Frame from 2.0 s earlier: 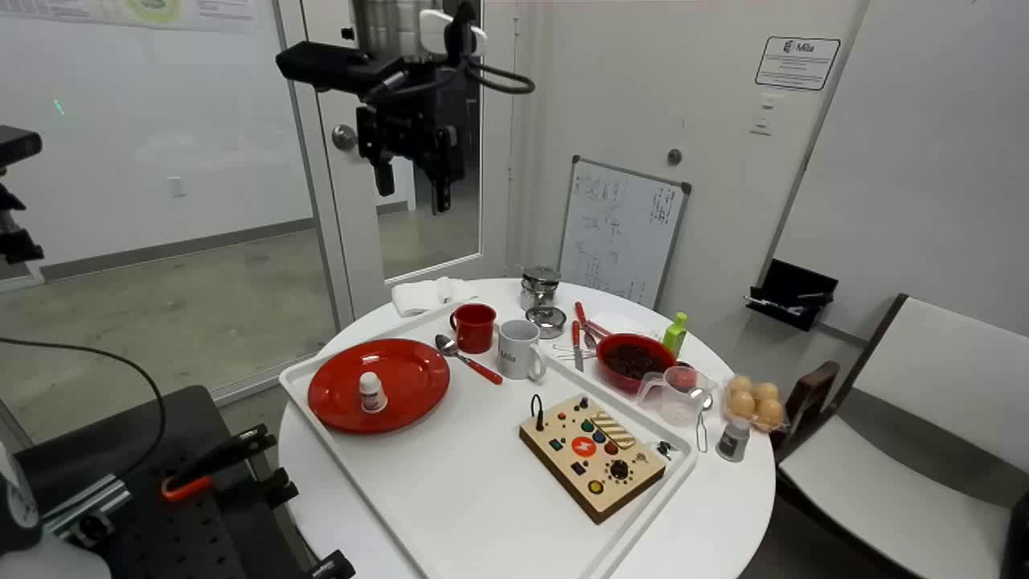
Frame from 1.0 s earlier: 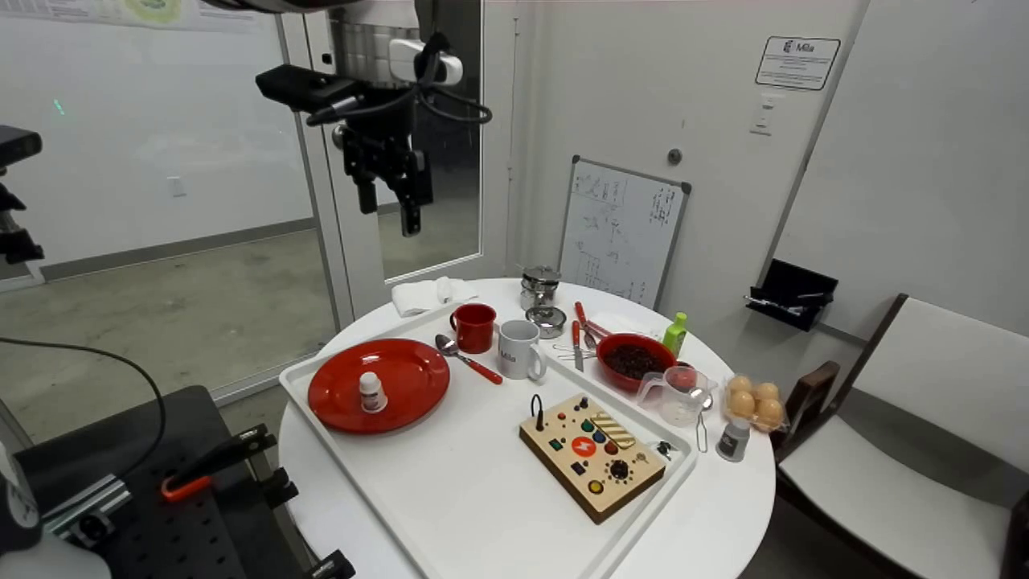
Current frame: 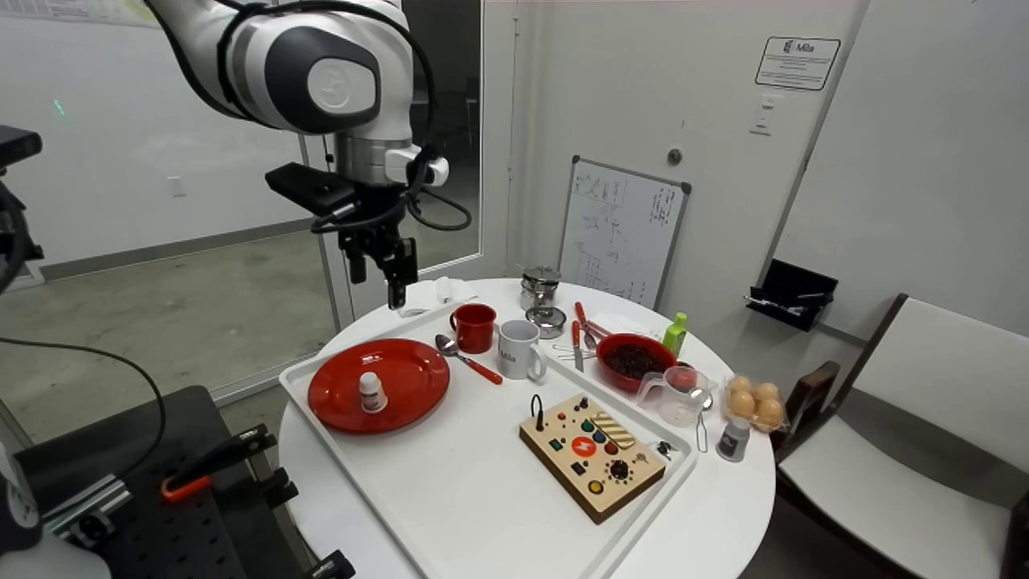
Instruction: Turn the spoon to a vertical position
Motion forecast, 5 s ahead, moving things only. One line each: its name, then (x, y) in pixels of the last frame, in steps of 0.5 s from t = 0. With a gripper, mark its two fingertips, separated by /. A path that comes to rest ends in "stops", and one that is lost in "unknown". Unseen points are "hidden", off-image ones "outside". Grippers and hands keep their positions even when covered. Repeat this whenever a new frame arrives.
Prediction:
gripper: (398, 306)/(362, 283) (400, 305)/(364, 282) (425, 296)/(377, 280) (438, 299)/(388, 287) (446, 297)/(393, 289) (471, 305)/(421, 307) (466, 321)/(427, 328) (468, 322)/(430, 330) (482, 314)/(452, 331) (482, 323)/(457, 343) (487, 330)/(466, 351)

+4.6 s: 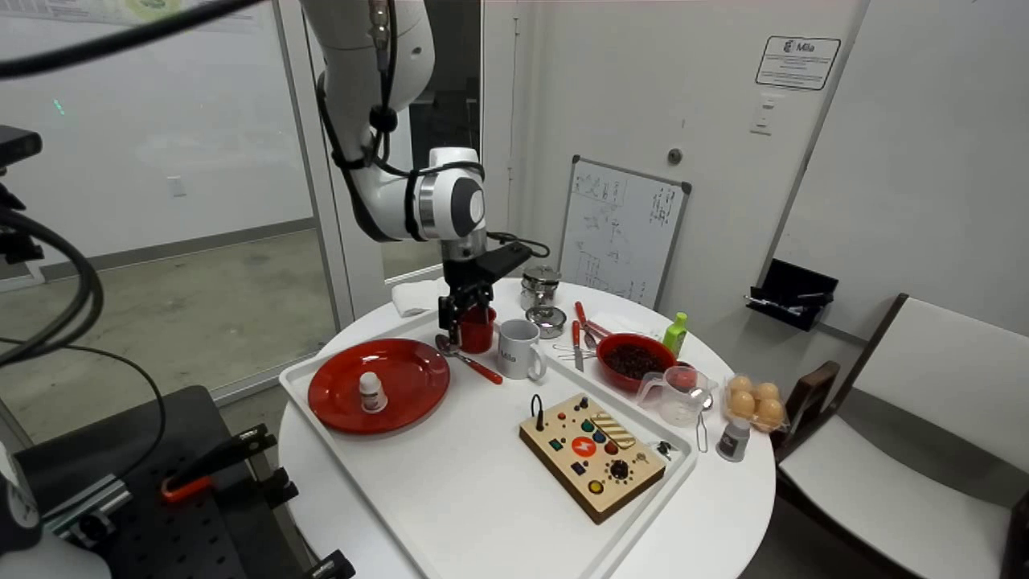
gripper: (483, 324)/(459, 344) (489, 331)/(468, 352) (492, 339)/(472, 360) (489, 345)/(469, 366) (489, 343)/(470, 364) (492, 343)/(472, 364) (496, 341)/(475, 363) (492, 351)/(471, 373) (487, 364)/(472, 380) (484, 368)/(480, 372) (484, 367)/(480, 372)

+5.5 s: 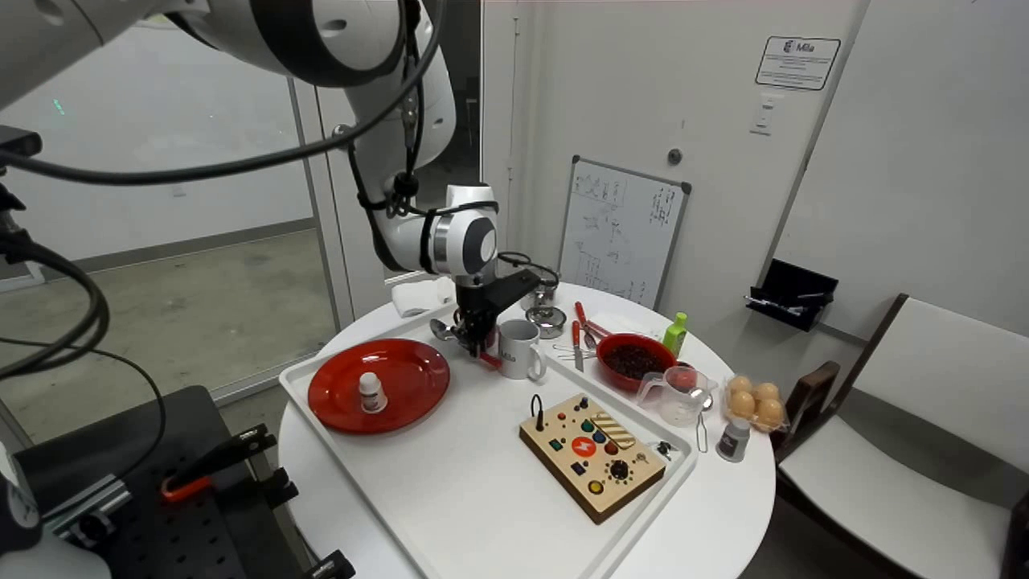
red-handled spoon: (463, 343) (456, 321) (442, 333) (432, 345) (437, 359) (446, 380) (450, 404) (468, 407) (476, 423) stops
gripper: (482, 352)/(477, 356) (476, 333)/(470, 337) (456, 342)/(448, 344) (441, 358)/(431, 360) (444, 362)/(434, 364) (454, 400)/(444, 400) (449, 420)/(440, 418) (464, 425)/(456, 422) (468, 441)/(461, 437) (480, 442)/(454, 429) (478, 419)/(438, 401)

